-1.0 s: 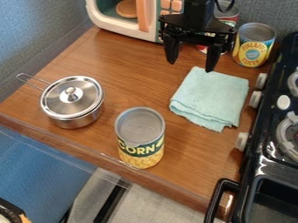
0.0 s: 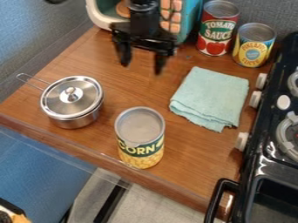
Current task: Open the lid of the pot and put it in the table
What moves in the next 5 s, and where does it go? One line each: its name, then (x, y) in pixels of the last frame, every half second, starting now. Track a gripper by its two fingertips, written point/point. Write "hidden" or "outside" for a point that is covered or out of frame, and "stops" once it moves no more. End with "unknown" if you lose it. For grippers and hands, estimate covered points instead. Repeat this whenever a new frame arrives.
round steel pot lid: (72, 96) (72, 96) (72, 96) (72, 97) (72, 97) (72, 98) (78, 79) (103, 58) (137, 69) (150, 77) (150, 81)
black robot gripper: (125, 66)/(157, 74) (95, 73)/(125, 82) (65, 79)/(93, 89) (65, 84)/(88, 92) (65, 89)/(83, 95) (66, 94)/(78, 98) (72, 74)/(84, 78) (98, 55)/(109, 58) (133, 66)/(143, 69) (143, 74)/(157, 77) (138, 72)/(160, 79)

